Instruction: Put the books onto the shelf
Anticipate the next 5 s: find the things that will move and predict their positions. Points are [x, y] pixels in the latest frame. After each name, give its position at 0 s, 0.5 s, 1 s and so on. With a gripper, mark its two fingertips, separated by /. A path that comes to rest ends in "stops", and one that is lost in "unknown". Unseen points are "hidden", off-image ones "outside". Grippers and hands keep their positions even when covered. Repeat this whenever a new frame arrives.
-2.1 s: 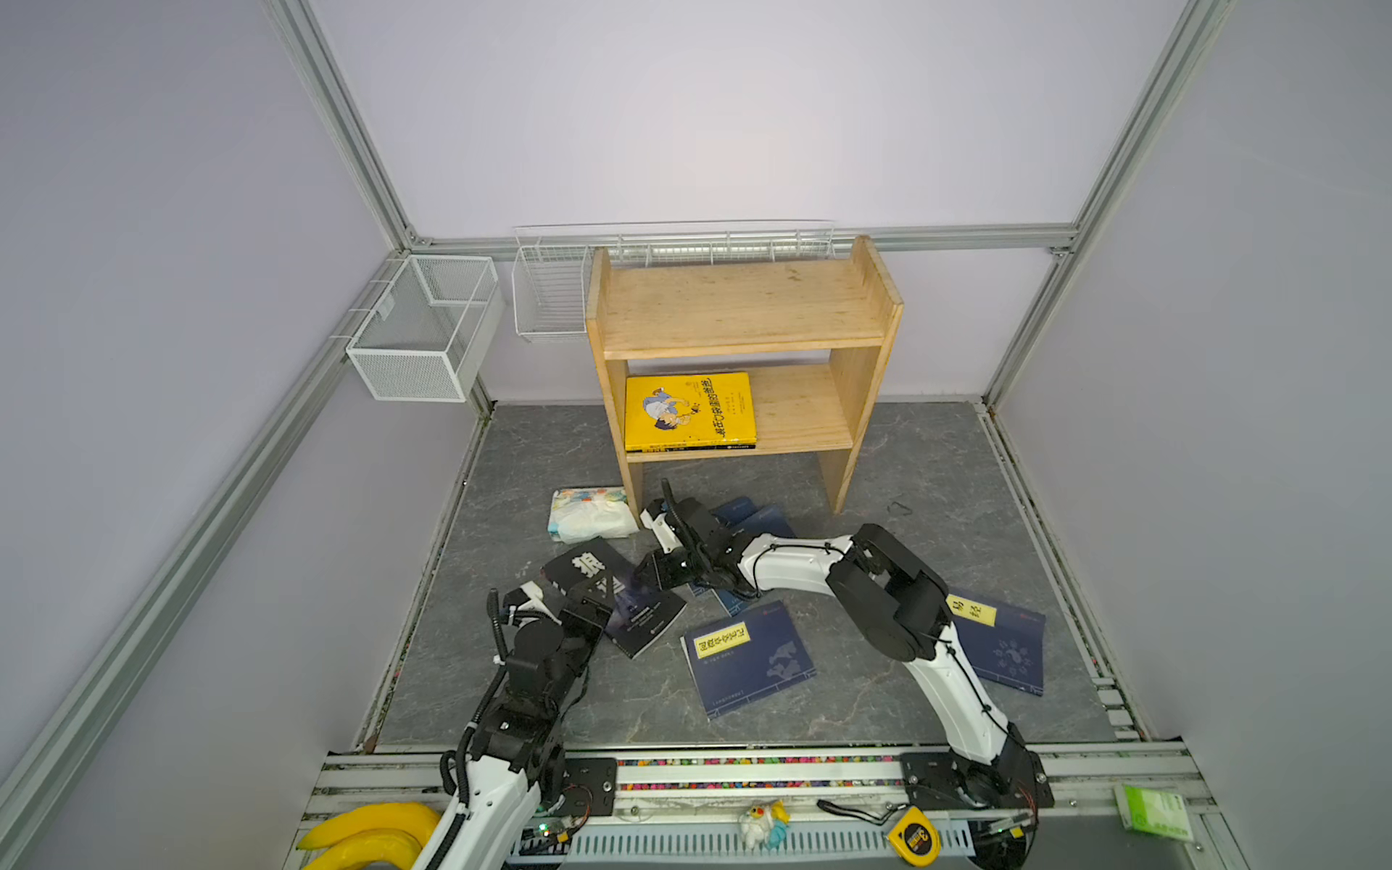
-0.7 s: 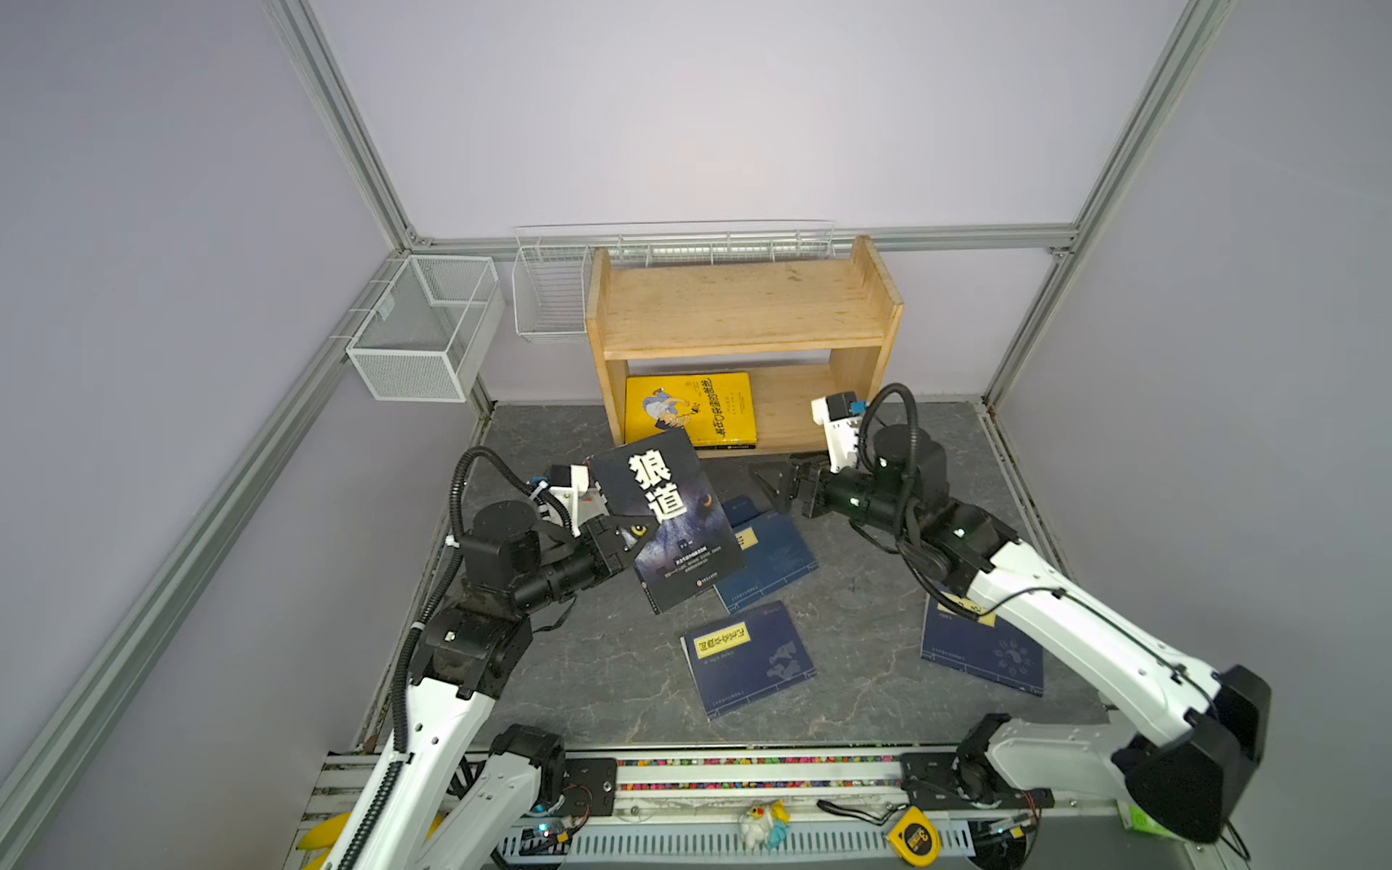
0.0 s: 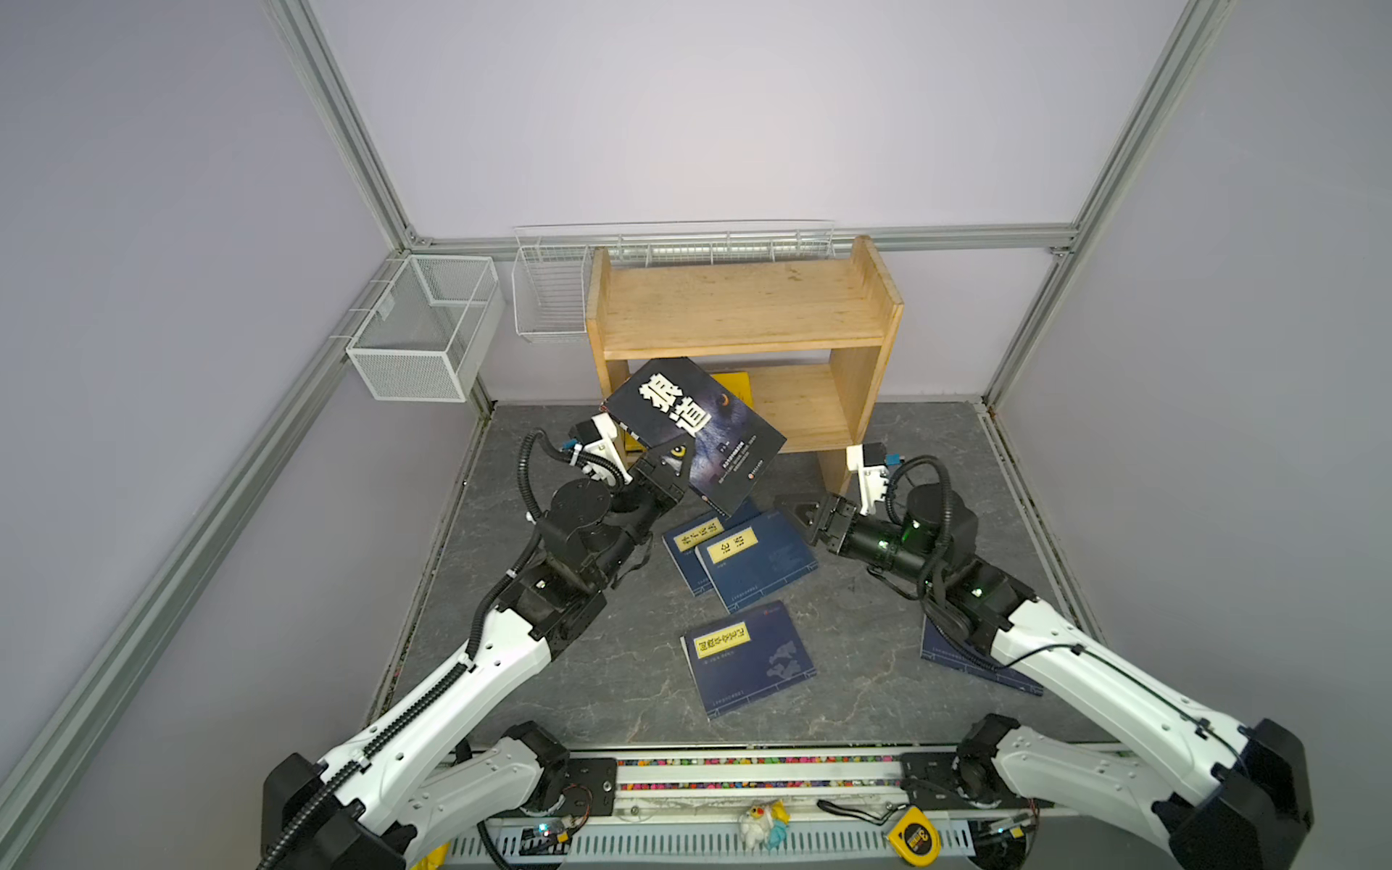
black book with wolf cover: [694, 431] [706, 427] [717, 422] [729, 418] [721, 414] [702, 409] [692, 402] stops
left gripper: [687, 439]/[694, 452] [695, 439]/[704, 450] [690, 431]/[697, 443] [683, 422]/[689, 435] [672, 420]/[679, 433] [661, 412]/[668, 425] [652, 412]/[661, 428] [624, 422]/[646, 452] [623, 434]/[643, 473] [623, 436]/[643, 475] [637, 428]/[653, 456]
right gripper: [792, 507]/[809, 537] [739, 474]/[752, 503] [760, 460]/[771, 483] [787, 448]/[796, 465] [774, 445]/[783, 461] [759, 442]/[768, 457] [754, 430]/[762, 445] [753, 420]/[757, 435] stops

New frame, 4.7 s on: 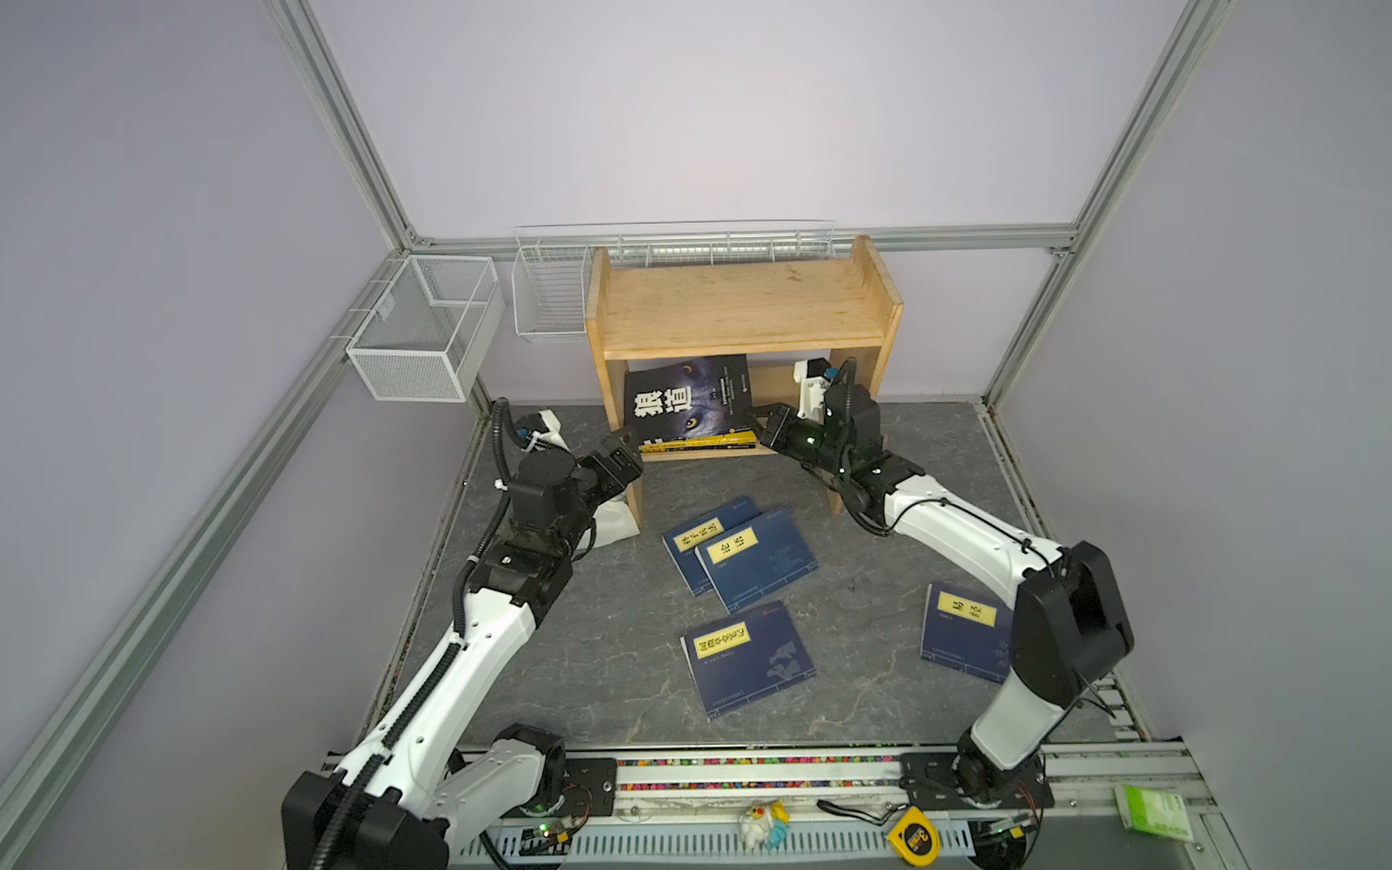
left gripper: [624, 428]/[644, 463] [648, 428]/[661, 450] [644, 431]/[659, 455] [644, 426]/[659, 453] [643, 454]/[653, 489] [663, 562]/[662, 592] [692, 617]/[688, 642] [695, 629]/[691, 652] [703, 623]/[696, 647] [709, 615]/[698, 642] [712, 610]/[698, 640]
right gripper: [750, 411]/[755, 428] [744, 418]/[748, 433] [742, 420]/[746, 439] [743, 421]/[749, 444] [762, 435]/[768, 465] [784, 499]/[801, 532] [788, 597]/[792, 619] [781, 603]/[785, 625] [777, 605]/[782, 626] stops

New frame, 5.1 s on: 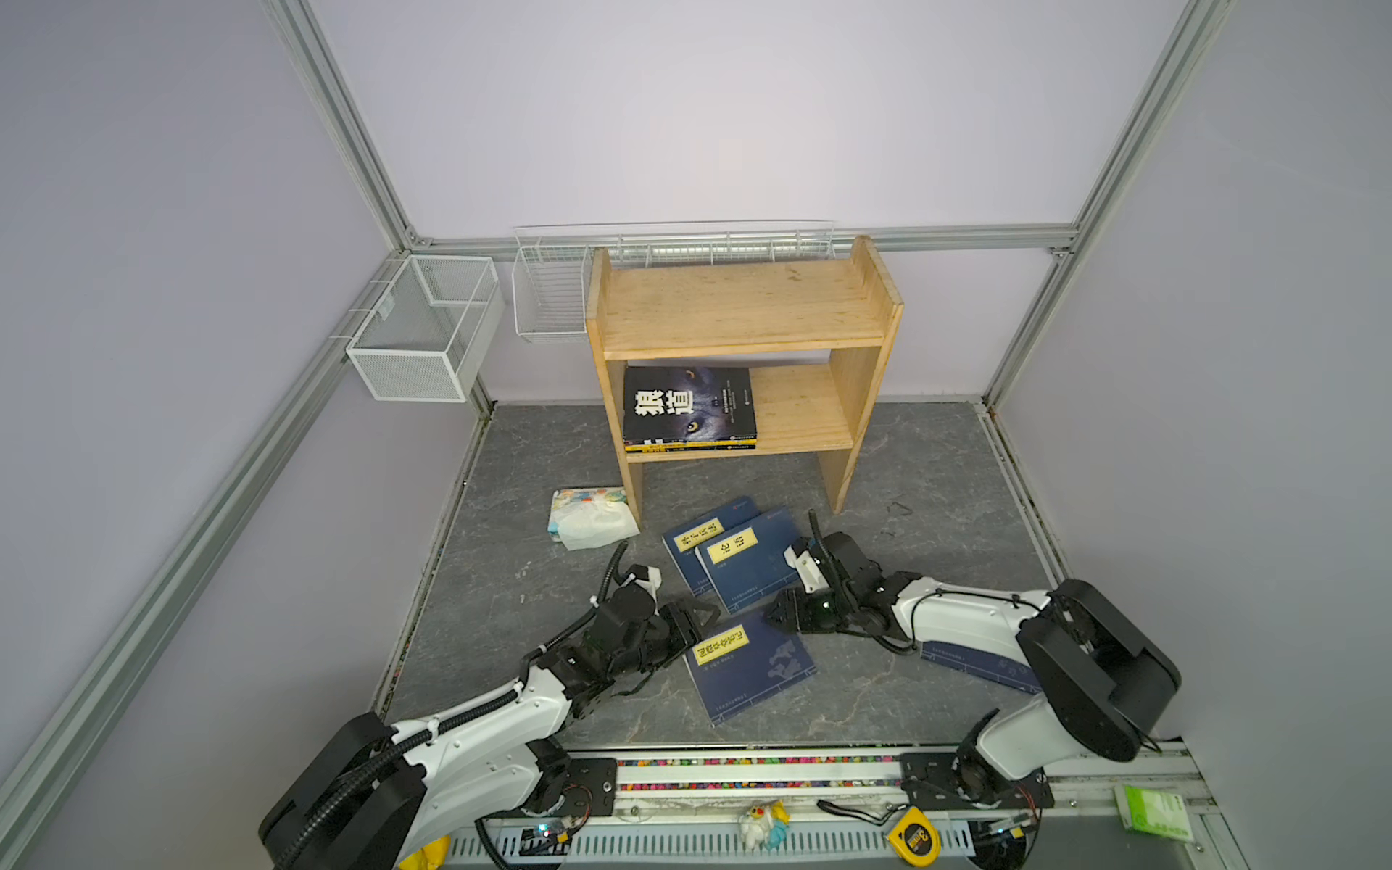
large navy book with yellow label: [748, 659] [748, 659] [751, 658] [752, 656] [750, 655] [747, 657] [745, 657] [744, 658] [746, 657] [740, 617] [728, 556]
left gripper: [713, 609]/[698, 639] [704, 622]/[691, 649] [722, 627]/[705, 653] [730, 619]/[713, 648] [727, 619]/[710, 649] [719, 624]/[706, 650] [716, 626]/[703, 652] [712, 630]/[700, 656] [706, 633]/[698, 656] [700, 596]/[695, 618] [703, 536]/[695, 558]
right gripper: [768, 607]/[774, 624] [767, 607]/[773, 624] [766, 607]/[772, 624] [765, 606]/[771, 623] [763, 604]/[770, 622] [761, 602]/[767, 619] [758, 600]/[764, 617] [755, 598]/[761, 616] [756, 600]/[762, 618] [766, 584]/[772, 601] [778, 555]/[785, 570]

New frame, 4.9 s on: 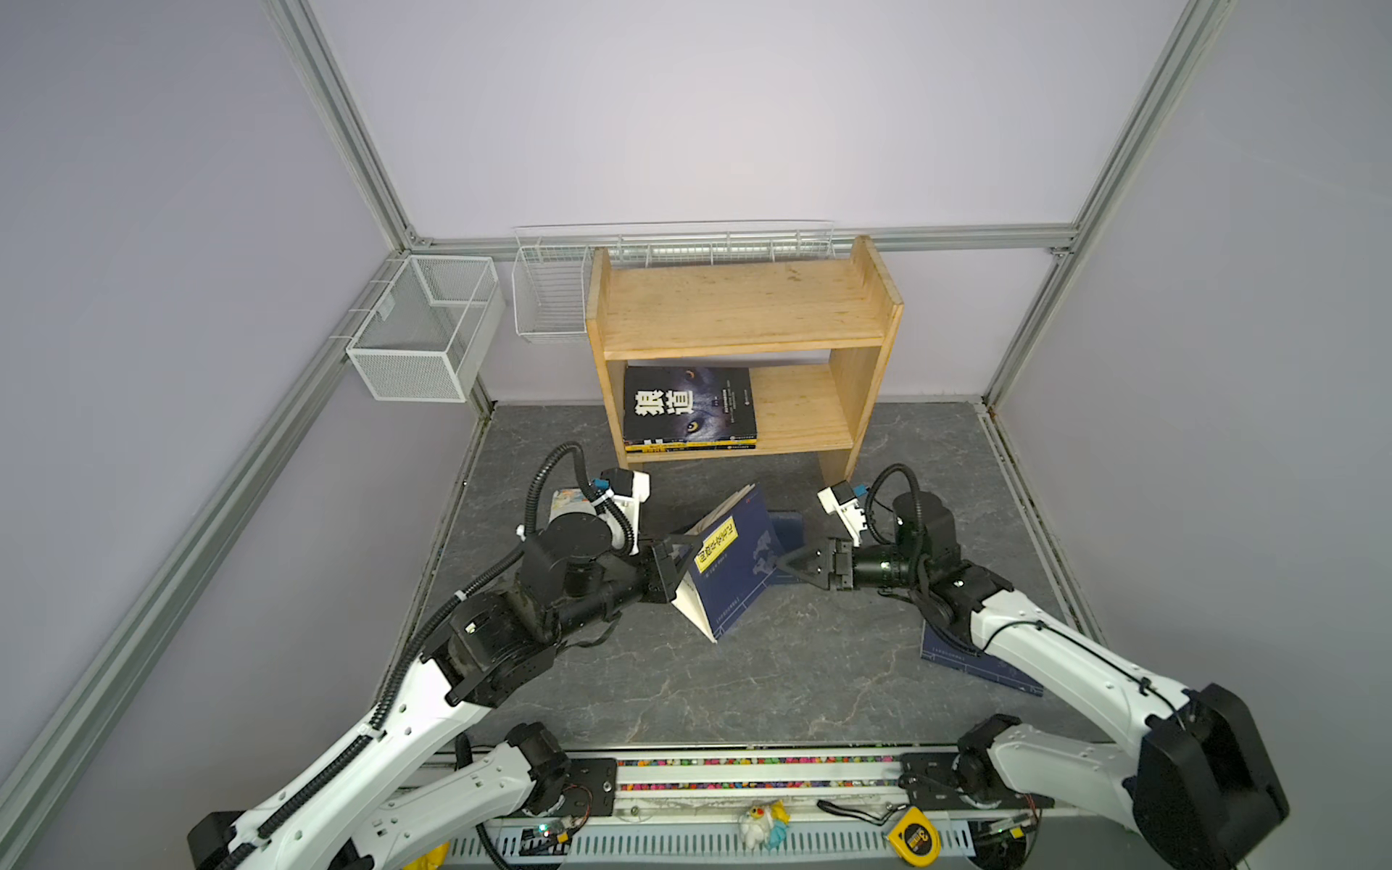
large navy book with yellow label: [726, 561] [730, 543] [727, 542] [724, 533] [749, 466] [793, 441] [795, 428] [788, 419] [777, 414] [791, 438] [786, 452]
left gripper: [700, 542]/[694, 563] [708, 524]/[697, 546] [705, 524]/[694, 546] [680, 514]/[676, 544] [650, 523]/[656, 552] [756, 508]/[736, 546] [774, 484]/[758, 511] [769, 468]/[757, 489] [752, 462]/[741, 479] [761, 477]/[752, 491] [737, 474]/[728, 496]
right gripper: [779, 557]/[785, 572] [775, 546]/[781, 559] [770, 526]/[777, 541] [770, 514]/[779, 529] [811, 458]/[817, 472] [856, 448]/[861, 462] [861, 439]/[863, 452] [857, 444]/[859, 457] [849, 460]/[851, 473] [838, 465]/[840, 476] [829, 472]/[833, 482]

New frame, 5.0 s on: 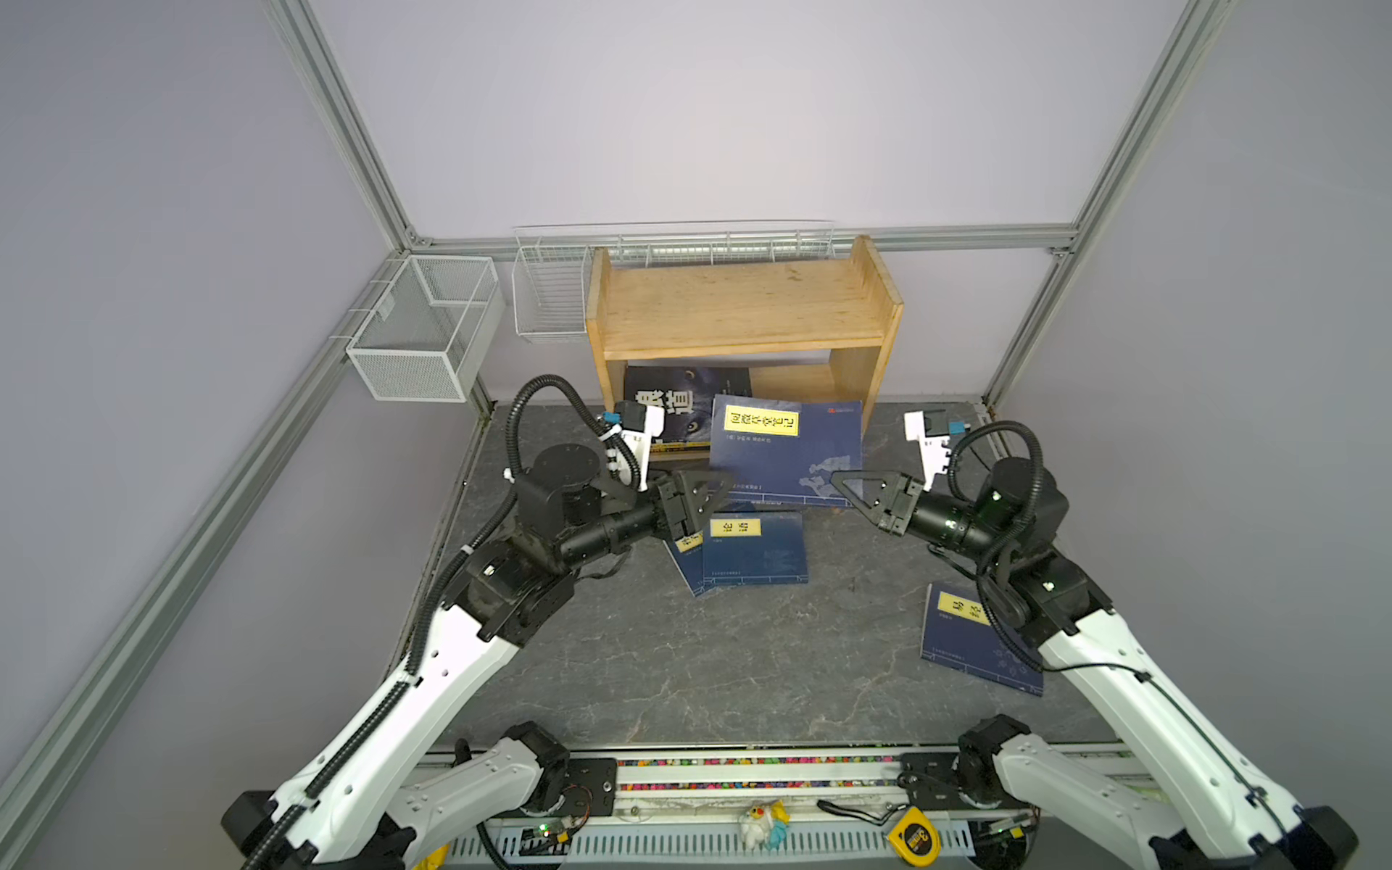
large navy book with yellow label: [785, 452] [755, 457] [718, 413] [692, 394] stops
left gripper: [735, 474]/[726, 496] [605, 483]/[609, 535] [633, 476]/[637, 524] [631, 439]/[626, 483] [637, 436]/[632, 477] [638, 431]/[636, 467] [639, 426]/[640, 458] [639, 422]/[644, 450] stops
right gripper: [829, 472]/[833, 483] [787, 470]/[794, 481] [753, 426]/[759, 439] [742, 407]/[746, 422] [724, 405]/[728, 420] [722, 405]/[726, 420] [719, 405]/[724, 420] [717, 404]/[722, 419] [714, 403]/[720, 418] [734, 394]/[739, 418] [738, 395]/[743, 420]

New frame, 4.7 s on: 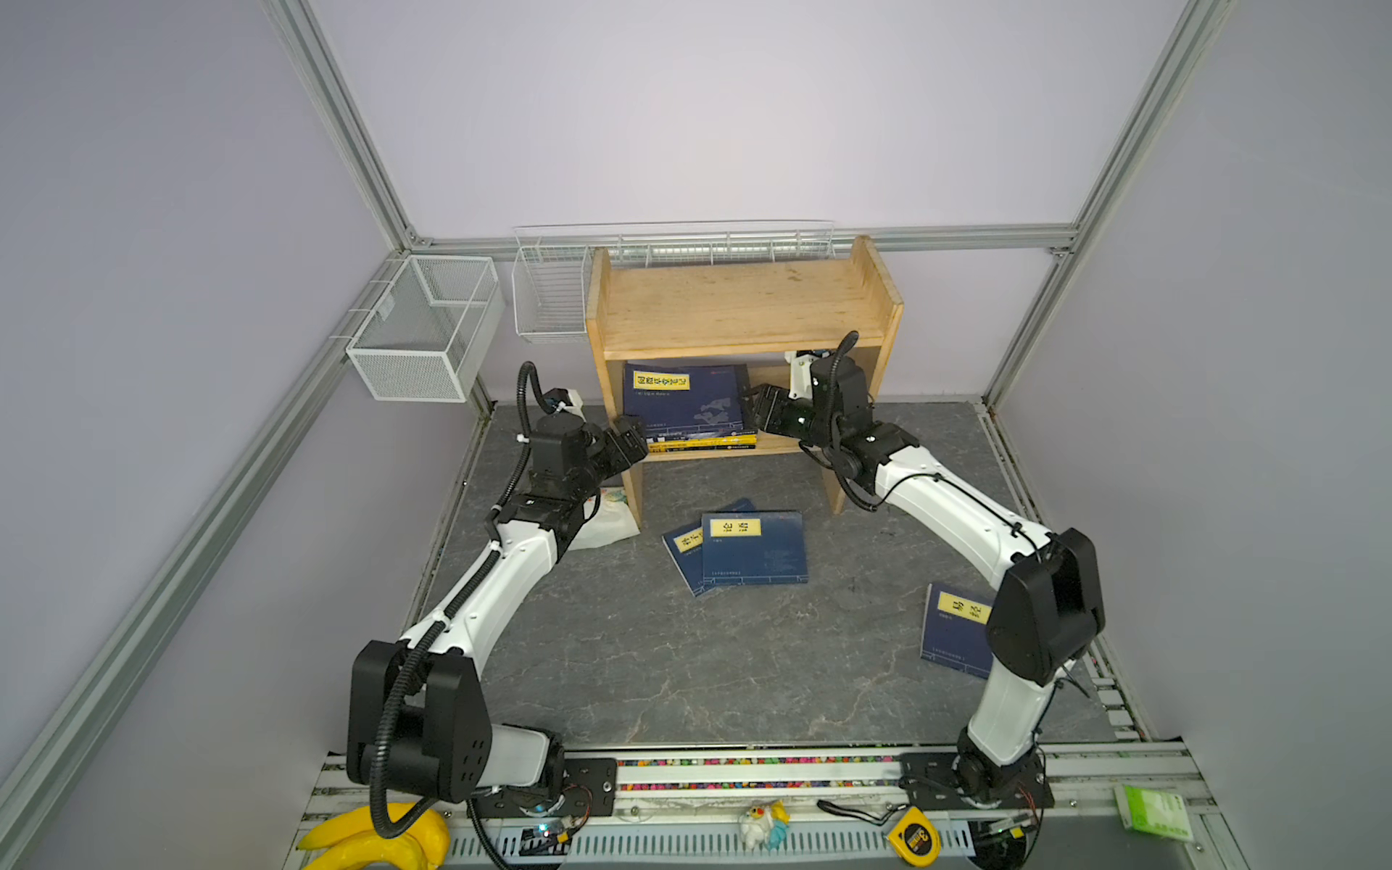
blue book with short yellow label: [755, 548] [755, 548] [755, 548] [755, 548] [755, 548] [753, 545] [750, 542] [759, 533] [772, 531] [794, 531] [818, 481]
left gripper: [639, 424]/[648, 450] [639, 422]/[648, 449] [642, 422]/[647, 452] [661, 469]/[660, 501] [700, 563]/[700, 589] [715, 556]/[717, 579] [724, 542]/[729, 561] [724, 546]/[729, 565] [733, 546]/[733, 568] [731, 531]/[735, 559] [681, 531]/[683, 559]
right gripper: [742, 391]/[746, 418] [735, 397]/[741, 422] [737, 404]/[742, 429] [758, 443]/[767, 473] [783, 538]/[796, 567] [783, 554]/[792, 575] [779, 550]/[787, 565] [792, 539]/[800, 555] [792, 544]/[800, 557] [811, 542]/[820, 555] [840, 507]/[846, 520]

